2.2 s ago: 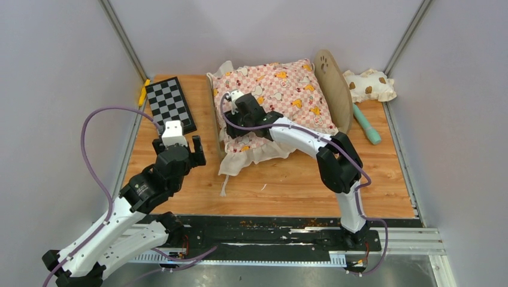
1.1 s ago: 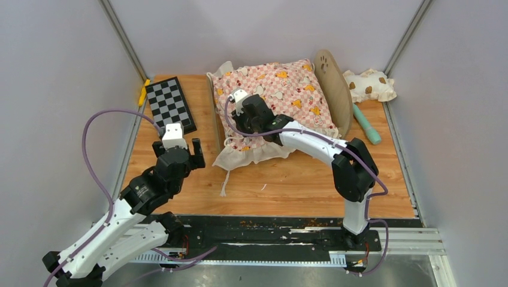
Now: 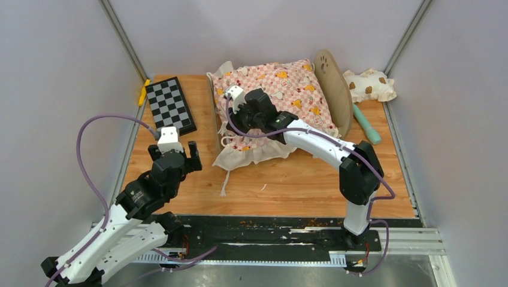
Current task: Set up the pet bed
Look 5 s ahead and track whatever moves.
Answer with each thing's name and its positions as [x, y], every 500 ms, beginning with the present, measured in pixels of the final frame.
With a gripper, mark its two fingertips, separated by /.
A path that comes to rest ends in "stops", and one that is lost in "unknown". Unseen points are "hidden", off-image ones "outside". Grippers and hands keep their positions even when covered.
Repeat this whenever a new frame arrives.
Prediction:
robot's left gripper: [173, 153]/[197, 150] [173, 154]/[197, 152] [172, 155]/[196, 153] [172, 156]/[196, 154] [172, 156]/[196, 154] [178, 156]/[201, 155] [180, 156]/[204, 155] [203, 140]/[224, 140] [210, 141]/[224, 141] [218, 138]/[220, 138] [216, 125]/[218, 125]
robot's right gripper: [228, 127]/[229, 125] [226, 129]/[227, 128] [223, 138]/[224, 136] [222, 139]/[228, 133] [224, 134]/[238, 121] [244, 168]/[262, 159] [237, 175]/[253, 169] [251, 176]/[266, 170] [264, 177]/[279, 172] [267, 182]/[283, 176] [260, 184]/[278, 176]

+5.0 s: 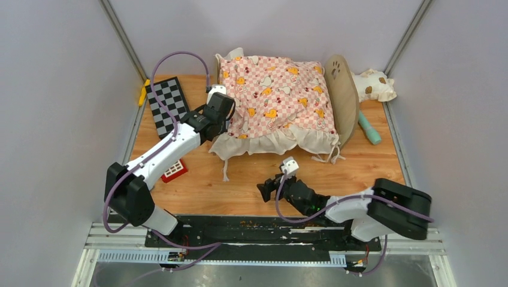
pink checked duck-print cushion: [277, 105] [277, 106] [279, 110] [282, 115] [284, 120] [284, 122] [285, 124] [286, 126] [287, 130] [282, 131] [267, 122]
wooden pet bed frame: [287, 101] [287, 103] [289, 107] [292, 114] [294, 120] [294, 123] [295, 125] [295, 126] [296, 130] [291, 130] [274, 118]
robot's left gripper: [215, 125]/[218, 125] [215, 127]/[217, 127] [213, 128]/[216, 128] [214, 132]/[217, 133] [215, 136]/[218, 137] [213, 137]/[216, 137] [213, 139]/[216, 139] [215, 142]/[218, 142] [219, 148]/[221, 148] [219, 153]/[221, 153] [206, 153]/[208, 152]
robot's right gripper: [258, 185]/[275, 176] [228, 182]/[243, 167] [217, 170]/[234, 156] [215, 168]/[232, 154] [212, 162]/[229, 150] [217, 156]/[221, 153] [222, 164]/[223, 163] [228, 176]/[229, 176] [233, 181]/[233, 180] [237, 185]/[238, 184] [230, 183]/[231, 182]

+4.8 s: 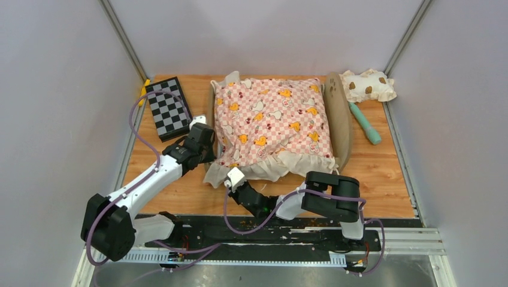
pink checked duck-print cushion: [271, 128] [261, 112] stops
wooden pet bed frame: [278, 124] [269, 107] stops
robot's left gripper: [208, 154]/[211, 153] [208, 144]/[210, 144] [211, 141]/[224, 135] [208, 136]/[225, 131] [202, 138]/[220, 134] [196, 141]/[215, 137] [195, 141]/[214, 137] [195, 143]/[214, 139] [195, 144]/[214, 140] stops
robot's right gripper: [231, 183]/[231, 183] [236, 179]/[236, 178] [237, 185]/[238, 184] [248, 191]/[253, 185] [249, 186]/[257, 177] [223, 185]/[229, 177] [221, 179]/[229, 171] [224, 178]/[232, 170] [229, 175]/[236, 169] [237, 177]/[238, 176] [240, 188]/[240, 187]

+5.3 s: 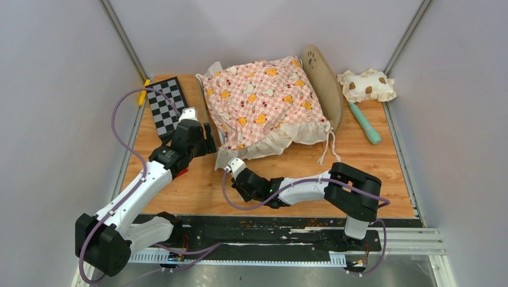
robot's left gripper: [196, 146]/[214, 143] [202, 140]/[212, 138] [208, 137]/[213, 135] [204, 138]/[213, 136] [208, 136]/[213, 135] [209, 135]/[212, 134] [208, 136]/[215, 135] [201, 135]/[217, 132] [189, 133]/[207, 130] [185, 136]/[203, 133] [184, 138]/[203, 135]
robot's right gripper: [240, 190]/[240, 189] [240, 192]/[240, 192] [240, 196]/[241, 195] [240, 196]/[241, 196] [242, 199]/[242, 198] [242, 203]/[243, 202] [250, 207]/[252, 205] [238, 194]/[247, 187] [229, 191]/[240, 184] [227, 181]/[236, 176] [231, 177]/[232, 176]

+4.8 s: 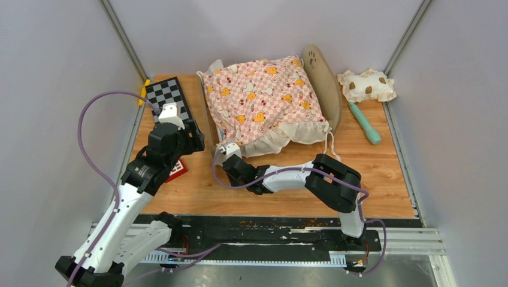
robot's left gripper: [184, 137]/[203, 134] [183, 139]/[202, 136] [182, 142]/[201, 139] [180, 143]/[199, 140] [178, 145]/[198, 142] [177, 147]/[197, 144] [191, 151]/[209, 151] [200, 150]/[216, 154] [198, 152]/[214, 156] [195, 154]/[211, 158] [194, 155]/[211, 159]
robot's right gripper: [230, 177]/[232, 175] [232, 188]/[233, 187] [236, 192]/[242, 187] [240, 177]/[248, 171] [236, 180]/[242, 173] [238, 176]/[239, 175] [238, 167]/[239, 167] [230, 163]/[231, 162] [229, 168]/[229, 168] [222, 170]/[223, 170] [231, 168]/[232, 168]

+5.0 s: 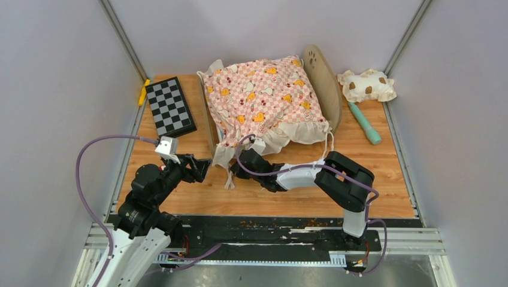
robot's left gripper: [194, 155]/[211, 159] [195, 155]/[211, 159] [203, 156]/[217, 162] [215, 163]/[226, 169] [215, 168]/[229, 173] [222, 166]/[234, 170] [228, 169]/[231, 170] [222, 175]/[223, 176] [223, 174]/[224, 175] [221, 177]/[225, 178] [226, 177]/[226, 177]

